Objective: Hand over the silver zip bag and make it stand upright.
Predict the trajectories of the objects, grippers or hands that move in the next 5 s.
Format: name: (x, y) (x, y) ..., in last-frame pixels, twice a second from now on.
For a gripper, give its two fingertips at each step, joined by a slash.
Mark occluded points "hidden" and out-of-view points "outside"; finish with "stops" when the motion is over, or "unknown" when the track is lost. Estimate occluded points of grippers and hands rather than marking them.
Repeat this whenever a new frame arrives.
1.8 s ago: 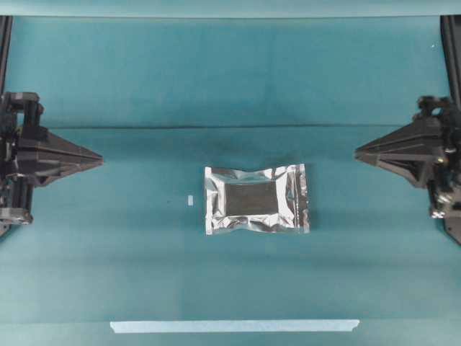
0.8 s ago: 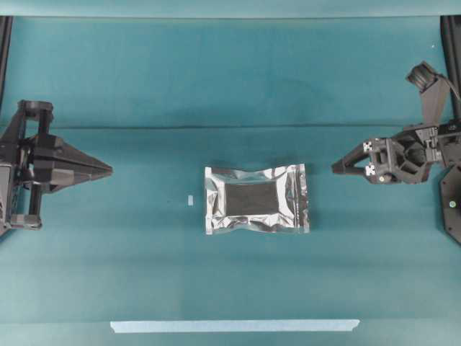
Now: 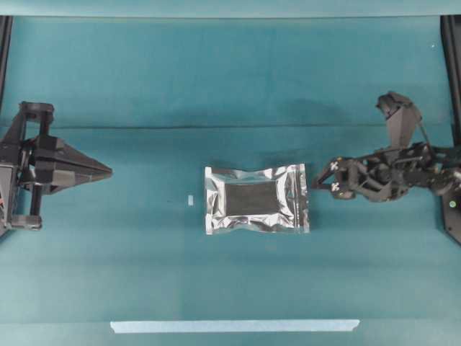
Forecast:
silver zip bag: (256, 200) (256, 200) (256, 200) (256, 200) (256, 199) (256, 199) (257, 197) (260, 194) (263, 179) (255, 179) (248, 182)
robot's left gripper: (114, 172)/(114, 172) (113, 172)/(113, 172) (113, 173)/(113, 173) (113, 172)/(113, 172) (113, 172)/(113, 172) (113, 172)/(113, 172) (113, 172)/(113, 172) (114, 172)/(114, 172) (114, 168)/(114, 168) (131, 162)/(131, 162) (131, 161)/(131, 161)
robot's right gripper: (309, 182)/(338, 186) (294, 188)/(322, 191) (273, 192)/(302, 194) (275, 201)/(303, 204) (278, 202)/(302, 204) (292, 206)/(294, 206) (288, 204)/(291, 204) (286, 185)/(288, 185) (292, 166)/(295, 163) (270, 174)/(271, 171) (265, 170)/(265, 166)

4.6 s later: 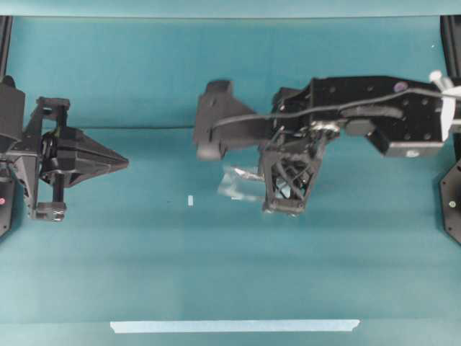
silver zip bag: (252, 180) (247, 182) (242, 184) (239, 183) (238, 181) stops
robot's left gripper: (131, 161)/(131, 161) (132, 159)/(132, 164) (137, 143)/(138, 190) (146, 149)/(148, 197) (148, 150)/(149, 198) (148, 151)/(149, 198) (159, 152)/(161, 199) (187, 155)/(190, 201) (210, 161)/(215, 203) (228, 159)/(236, 199) (239, 160)/(246, 199)
robot's right gripper: (271, 171)/(271, 168) (262, 169)/(262, 165) (256, 173)/(256, 169) (251, 175)/(251, 171) (251, 170)/(250, 166) (251, 171)/(250, 167) (250, 172)/(249, 168) (249, 174)/(248, 170) (248, 174)/(248, 171) (250, 178)/(249, 174) (250, 178)/(249, 175)

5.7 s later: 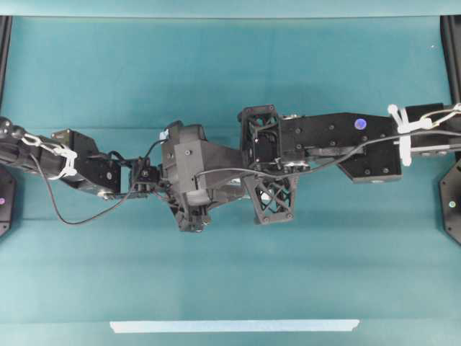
robot's right gripper: (250, 177)/(250, 174) (248, 177)/(247, 173) (249, 200)/(242, 154) (249, 193)/(241, 143) (273, 173)/(277, 120) (291, 175)/(298, 121) (291, 176)/(297, 122) (288, 177)/(296, 122) (290, 177)/(299, 123) (292, 180)/(301, 126) (294, 183)/(303, 129)

